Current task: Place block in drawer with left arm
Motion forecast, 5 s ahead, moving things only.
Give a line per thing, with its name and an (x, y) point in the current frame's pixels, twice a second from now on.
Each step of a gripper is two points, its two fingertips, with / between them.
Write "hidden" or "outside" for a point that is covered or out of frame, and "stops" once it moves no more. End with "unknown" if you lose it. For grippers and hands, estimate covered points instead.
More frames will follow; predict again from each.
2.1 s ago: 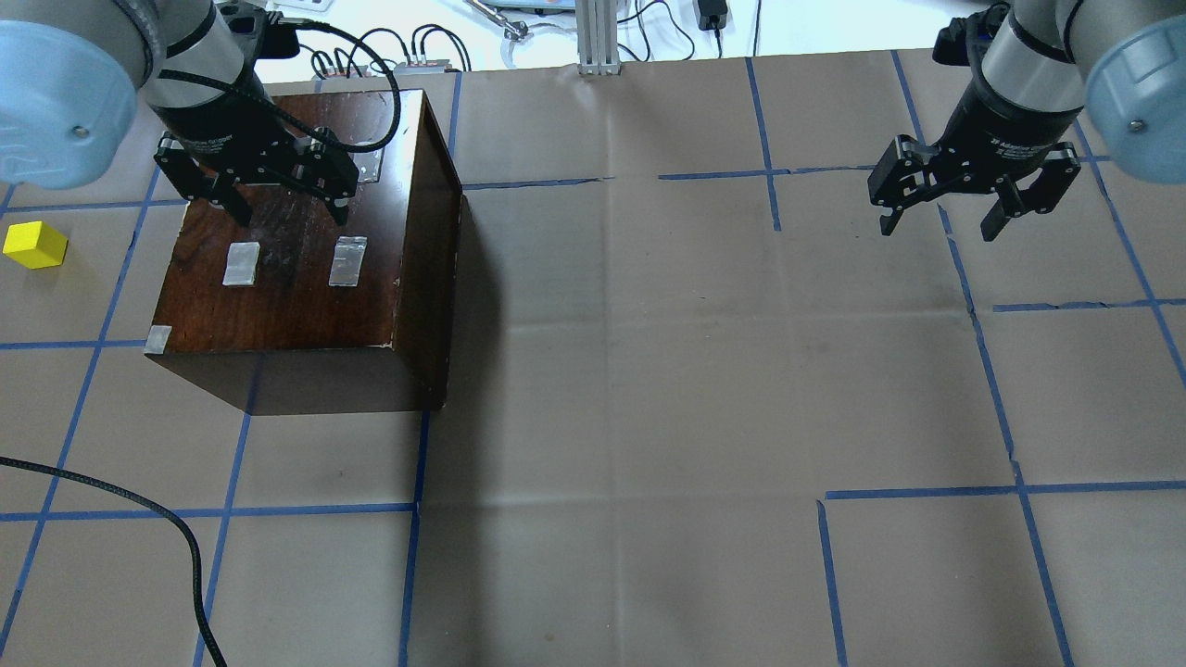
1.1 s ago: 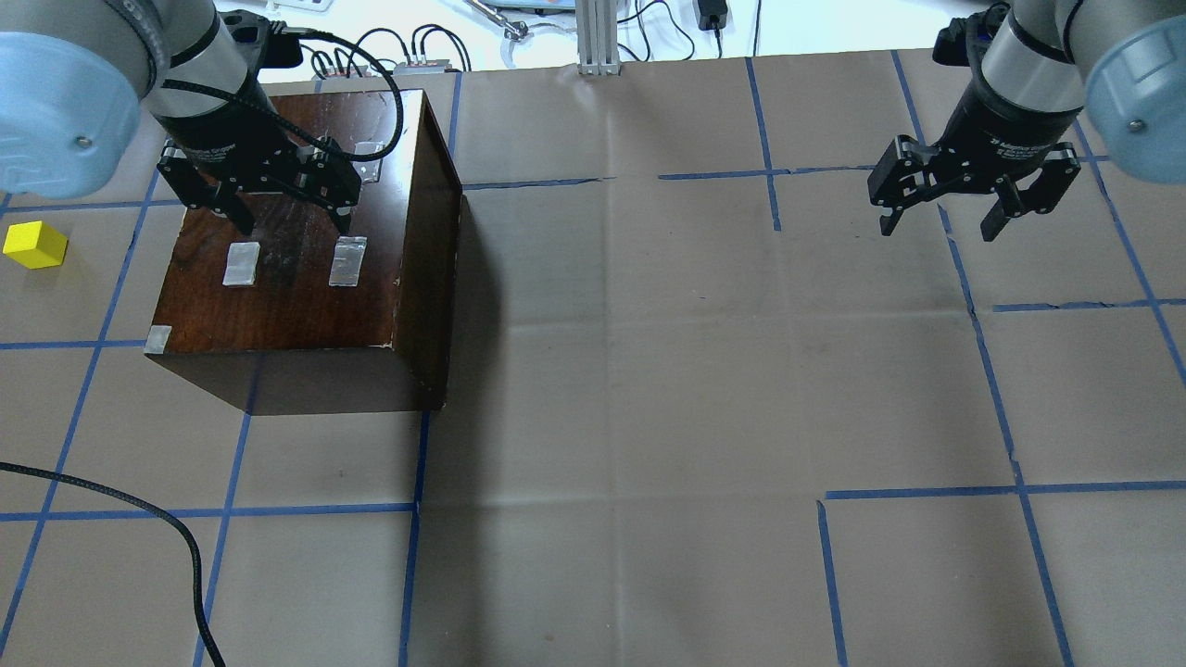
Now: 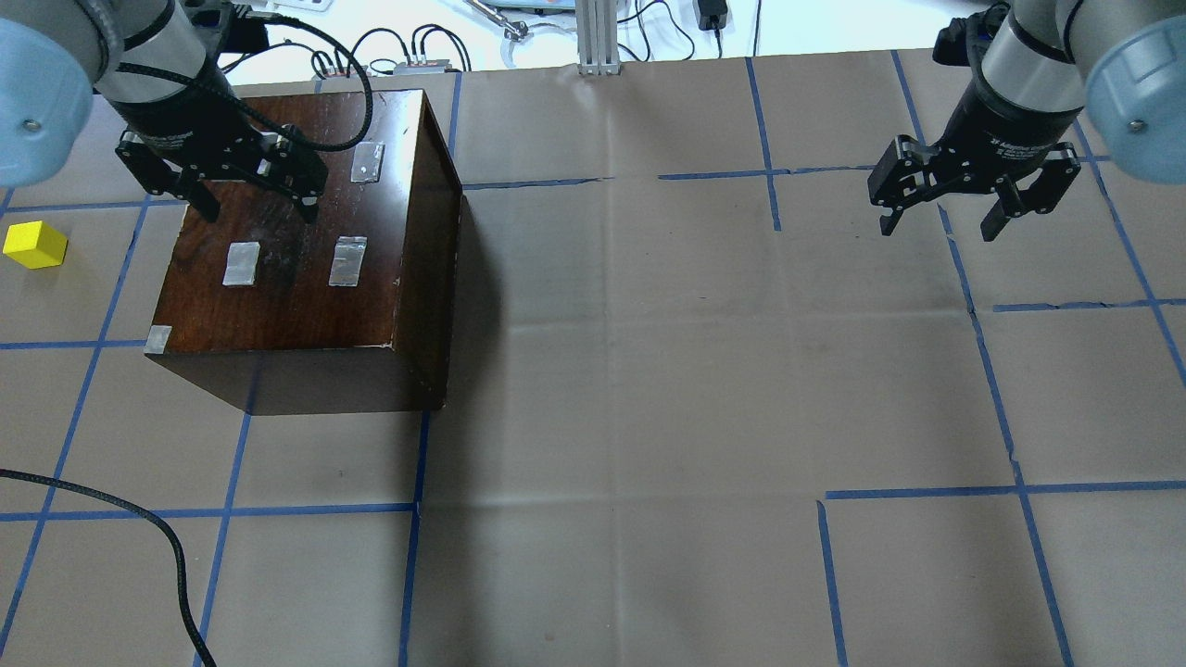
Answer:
light wooden drawer: (271, 250) (271, 250) (271, 250) (271, 250) (271, 250) (271, 250) (271, 250) (271, 250) (265, 250) (248, 250) (220, 252)
robot's left gripper: (199, 212)/(290, 214) (99, 215)/(184, 214) (75, 213)/(145, 207) (121, 233)/(169, 218) (139, 242)/(184, 224) (150, 253)/(194, 235) (158, 258)/(201, 240) (160, 264)/(203, 246) (142, 274)/(189, 259) (116, 280)/(164, 266) (87, 283)/(136, 267)

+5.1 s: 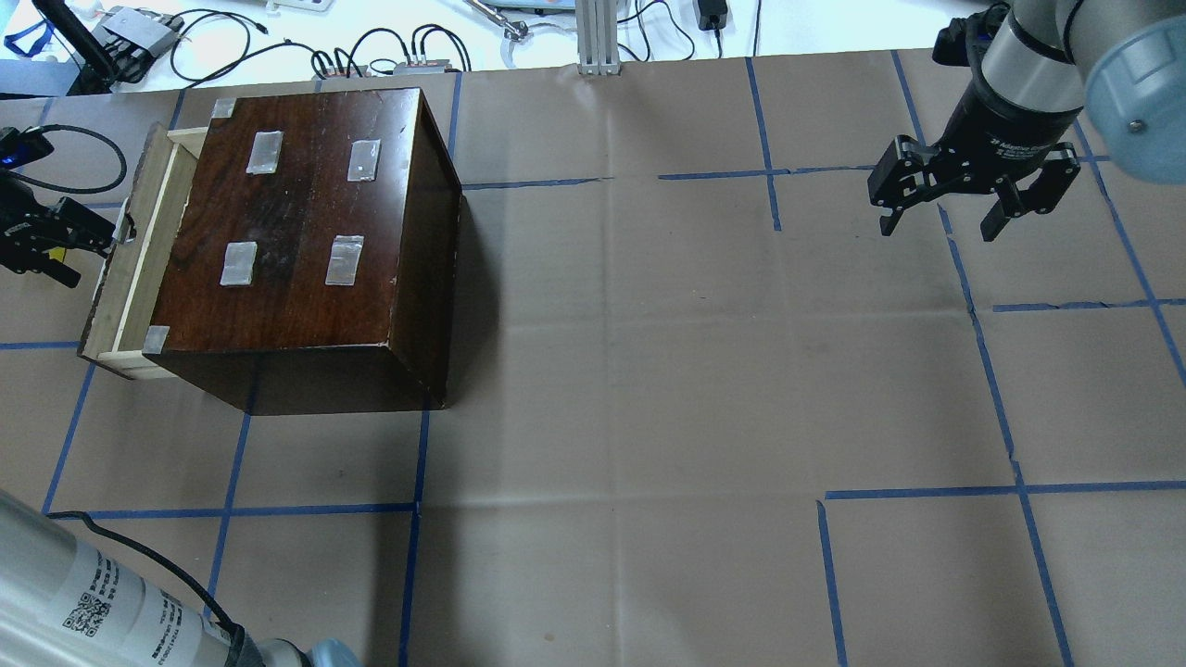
yellow block: (35, 245) (35, 245) (35, 245) (35, 245) (32, 245) (32, 245) (32, 245) (32, 245) (29, 246) (25, 236) (21, 224)
light wooden drawer: (215, 252) (197, 252) (172, 254) (167, 254) stops
robot's left gripper: (83, 283)/(132, 267) (49, 287)/(100, 271) (20, 288)/(73, 277) (9, 287)/(63, 277) outside/(38, 250) outside/(32, 222) (3, 229)/(55, 228) (19, 242)/(68, 241) (19, 252)/(50, 252) outside outside/(17, 210)

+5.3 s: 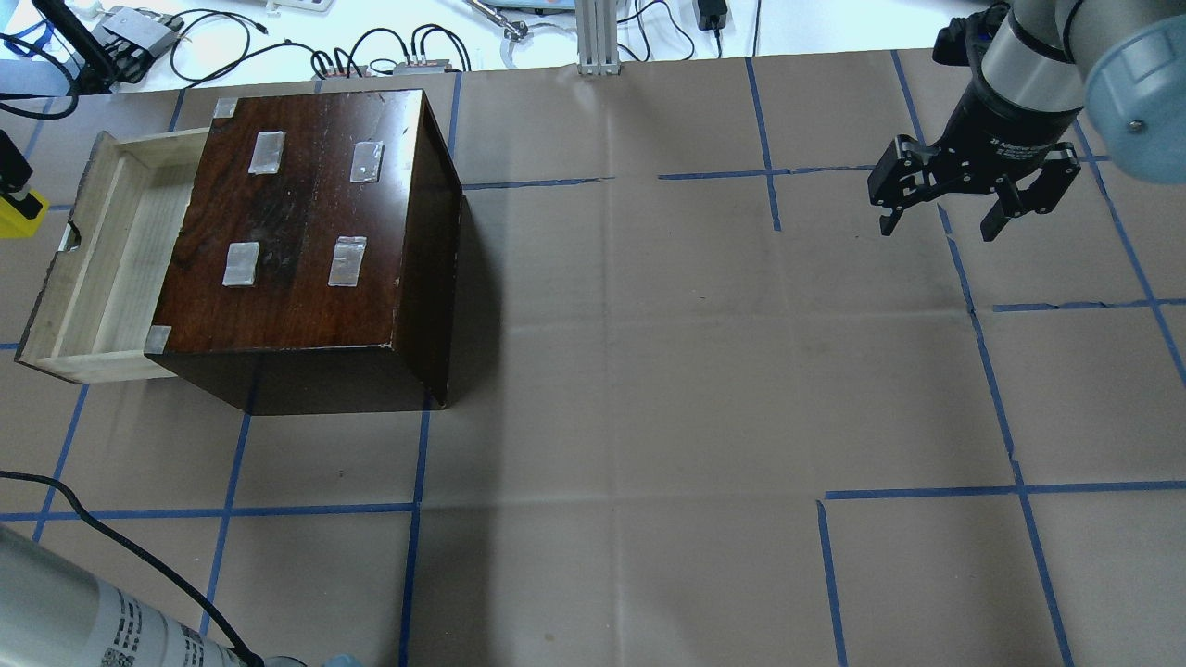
yellow block: (19, 215) (117, 245) (135, 258) stops
robot's left gripper: (47, 222)/(88, 223) (115, 250)/(152, 250) (134, 264)/(170, 264) (137, 267)/(173, 268) (120, 255)/(170, 256) (88, 233)/(149, 235) (71, 205)/(145, 212) (174, 206)/(258, 212) (273, 241)/(365, 243) (308, 255)/(400, 253) (304, 261)/(397, 258)

